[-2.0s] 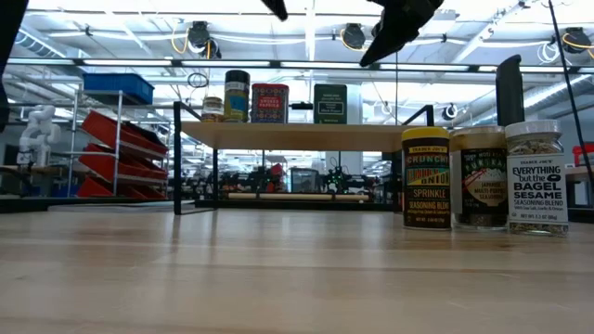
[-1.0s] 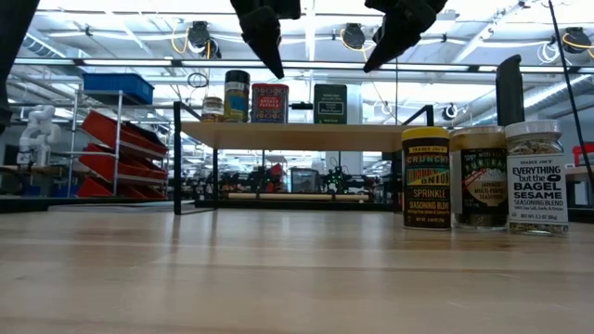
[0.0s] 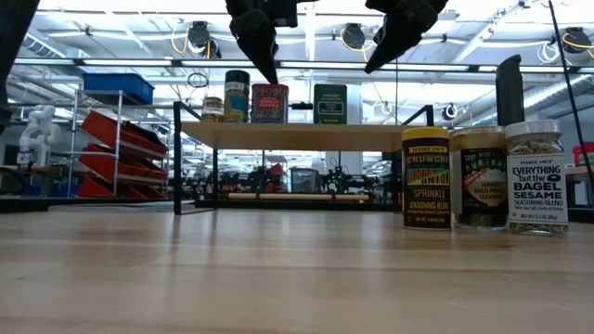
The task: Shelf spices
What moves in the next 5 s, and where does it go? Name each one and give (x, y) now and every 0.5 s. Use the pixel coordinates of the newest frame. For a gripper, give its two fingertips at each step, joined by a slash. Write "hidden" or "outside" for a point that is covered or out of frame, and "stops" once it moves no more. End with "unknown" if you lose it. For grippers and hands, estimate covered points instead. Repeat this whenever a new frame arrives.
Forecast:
green pepper tin: (330, 104) (330, 104) (330, 104) (330, 104) (330, 104) (326, 104) (322, 103) (317, 103) (309, 102) (303, 103) (303, 104)
robot's left gripper: (276, 84)/(274, 83) (272, 89)/(271, 88) (264, 83)/(263, 82) (271, 73)/(271, 73) outside outside (263, 0)/outside stops
robot's right gripper: (368, 70)/(366, 72) (369, 71)/(368, 73) (369, 71)/(368, 73) (366, 71)/(364, 73) (359, 89)/(357, 93) (348, 101)/(346, 105) (334, 111)/(334, 113) (324, 105)/(324, 107) (314, 103)/(314, 105) (309, 104)/(310, 107) (314, 95)/(314, 99)

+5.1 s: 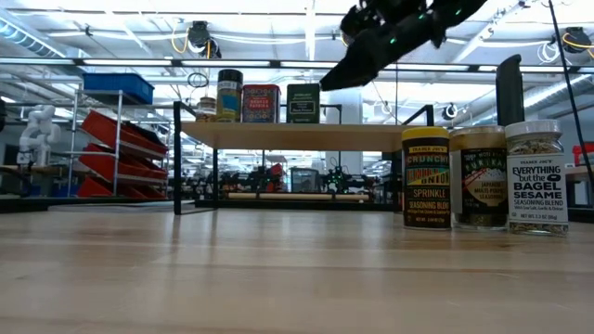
yellow-lidded onion seasoning jar: (426, 178) (426, 178) (426, 178) (426, 178) (426, 178) (425, 178) (402, 131) (374, 71) (355, 45) (349, 69) (343, 93)
robot's left gripper: outside outside outside outside (278, 0)/outside stops
robot's right gripper: (320, 86)/(319, 90) (391, 24)/(384, 44) (445, 54)/(423, 82) (437, 118)/(414, 129) (436, 137)/(413, 146) (432, 161)/(415, 165) (421, 124)/(406, 133) (377, 23)/(365, 39) (364, 37)/(356, 44) (356, 77)/(346, 82) (350, 83)/(340, 87)

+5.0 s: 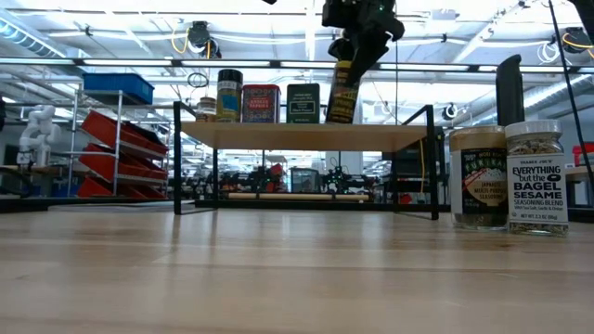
robot's left gripper: (275, 2)/outside (275, 2)/outside (275, 2)/outside (275, 2)/outside (275, 2)/outside (275, 2)/outside (275, 2)/outside outside (306, 0)/outside outside outside
robot's right gripper: (350, 83)/(340, 87) (348, 86)/(338, 90) (346, 87)/(335, 90) (341, 84)/(330, 88) (339, 82)/(327, 86) (337, 81)/(324, 85) (348, 17)/(336, 28) outside outside/(484, 9) (543, 71)/(528, 90) (532, 120)/(529, 131)

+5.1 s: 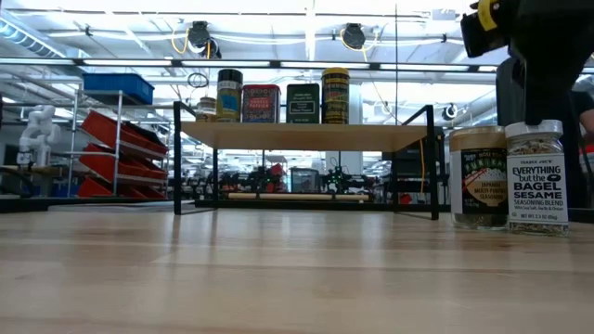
white-lidded bagel seasoning jar: (536, 178) (538, 178) (541, 143) (525, 101) (441, 47) (391, 61) (381, 92) (373, 92) (370, 96) stops
robot's right gripper: (531, 124)/(529, 134) (525, 136)/(524, 146) (536, 146)/(534, 154) (523, 61)/(517, 84) (437, 5)/(434, 27) (392, 39)/(389, 48) (385, 75)/(379, 82) (377, 72)/(370, 80) (371, 79)/(364, 87) (365, 77)/(357, 86) (361, 78)/(354, 87)

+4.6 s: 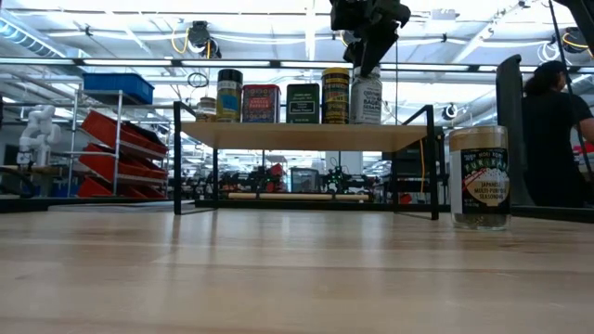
robot's right gripper: (364, 77)/(356, 86) (360, 78)/(354, 87) (352, 73)/(346, 84) (363, 47)/(359, 56) (385, 72)/(384, 80) (387, 103)/(386, 107) (377, 105)/(377, 108) (395, 86)/(395, 90) (451, 29)/(448, 40) (515, 53)/(489, 74) (500, 99)/(468, 112)

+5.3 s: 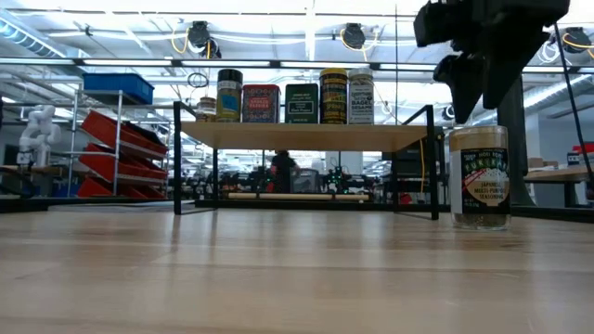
black-labeled furikake jar: (480, 178) (480, 178) (481, 179) (479, 172) (464, 138) (449, 104) (431, 60) (414, 33) (402, 60) (396, 86) (399, 91)
robot's right gripper: (488, 109)/(461, 122) (492, 121)/(464, 135) (488, 146)/(459, 156) (484, 160)/(459, 167) (482, 160)/(461, 166) (477, 125)/(457, 139) (426, 32)/(414, 53) (411, 12)/(404, 29) (401, 50)/(395, 60) (393, 71)/(387, 80) (395, 72)/(387, 82)

